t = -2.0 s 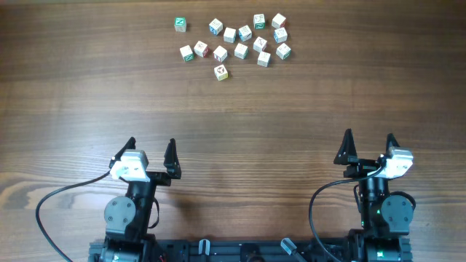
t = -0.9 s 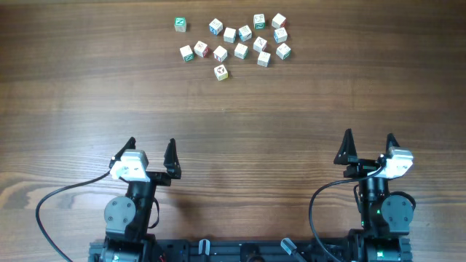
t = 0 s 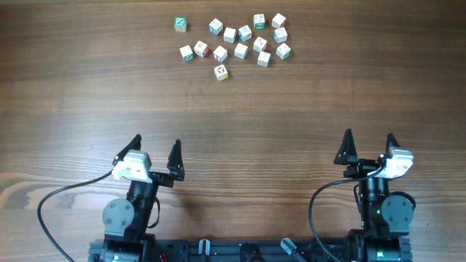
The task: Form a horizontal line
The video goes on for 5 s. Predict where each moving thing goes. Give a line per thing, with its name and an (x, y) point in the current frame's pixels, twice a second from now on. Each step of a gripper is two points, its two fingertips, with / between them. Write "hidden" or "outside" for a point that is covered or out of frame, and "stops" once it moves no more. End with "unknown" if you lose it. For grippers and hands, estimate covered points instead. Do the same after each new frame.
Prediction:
robot's left gripper: (141, 136)/(178, 141) (145, 136)/(183, 146) (144, 127)/(183, 136) (157, 125)/(194, 132) (173, 129)/(205, 134) (167, 104)/(201, 104) (180, 76)/(217, 80) (196, 52)/(230, 53) (206, 41)/(237, 44) (214, 46)/(239, 51) (206, 41)/(229, 46)

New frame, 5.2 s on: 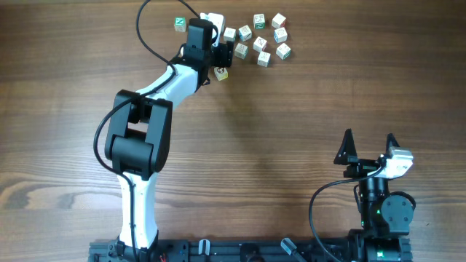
robot's left gripper: (208, 41)/(231, 46) (215, 48)/(235, 53) (224, 50)/(231, 52) (223, 48)/(229, 49) (220, 39)/(226, 41) (210, 46)/(217, 47) (212, 79)/(220, 79) (226, 89)/(234, 89) (228, 97)/(236, 96) (231, 95)/(238, 94) (223, 96)/(232, 95)

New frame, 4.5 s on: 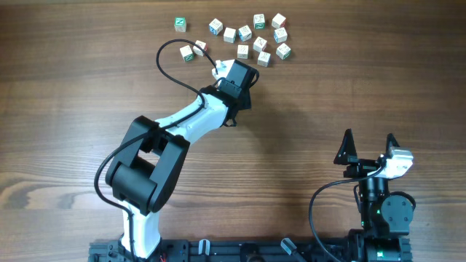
robot's left gripper: (230, 95)/(238, 94) (223, 96)/(233, 95) (223, 96)/(233, 94) (223, 97)/(234, 96) (224, 97)/(234, 97) (225, 99)/(242, 100) (226, 100)/(242, 100) (228, 101)/(239, 102) (225, 102)/(237, 102) stops

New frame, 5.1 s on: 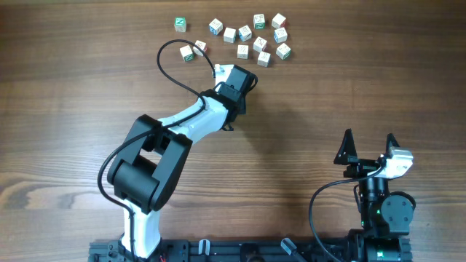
robot's left gripper: (223, 100)/(231, 99) (223, 100)/(231, 100) (224, 100)/(232, 100) (225, 100)/(233, 100) (219, 101)/(247, 101) (209, 94)/(243, 95) (177, 104)/(218, 105) (128, 148)/(173, 142) (101, 179)/(147, 164) stops
robot's right gripper: (349, 130)/(388, 134) (349, 130)/(388, 134) (349, 130)/(388, 134) (349, 130)/(388, 134) (349, 130)/(388, 134) (349, 130)/(388, 134) (349, 130)/(388, 134) (349, 130)/(388, 134) (338, 131)/(356, 135) (313, 145)/(327, 144) (309, 130)/(330, 131)

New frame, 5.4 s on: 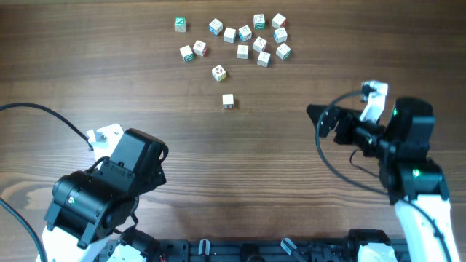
white letter block with blue side: (264, 59) (264, 59) (264, 59) (264, 59) (264, 59) (264, 59) (264, 59) hidden hidden hidden (273, 63)
robot's right gripper: (309, 106)/(335, 110) (282, 81)/(313, 80) (269, 59)/(301, 57) (261, 34)/(294, 29) (251, 27)/(283, 21) (252, 40)/(271, 35) (250, 41)/(267, 36) (250, 48)/(265, 42) (252, 47)/(263, 43) (256, 39)/(267, 35) (251, 43)/(273, 34)

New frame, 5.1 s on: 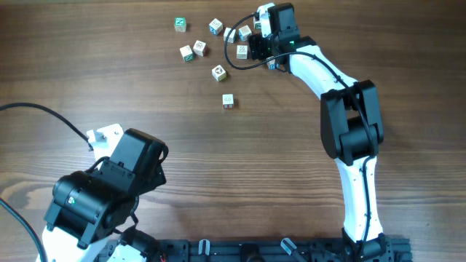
robot's right gripper: (251, 43)/(271, 35) (250, 42)/(267, 36) (250, 42)/(264, 37) (251, 46)/(263, 41) (253, 44)/(260, 41) (261, 22)/(270, 19) (273, 37)/(283, 35) (278, 62)/(288, 62) (256, 87)/(265, 87) (246, 95)/(255, 95) (243, 95)/(253, 95)

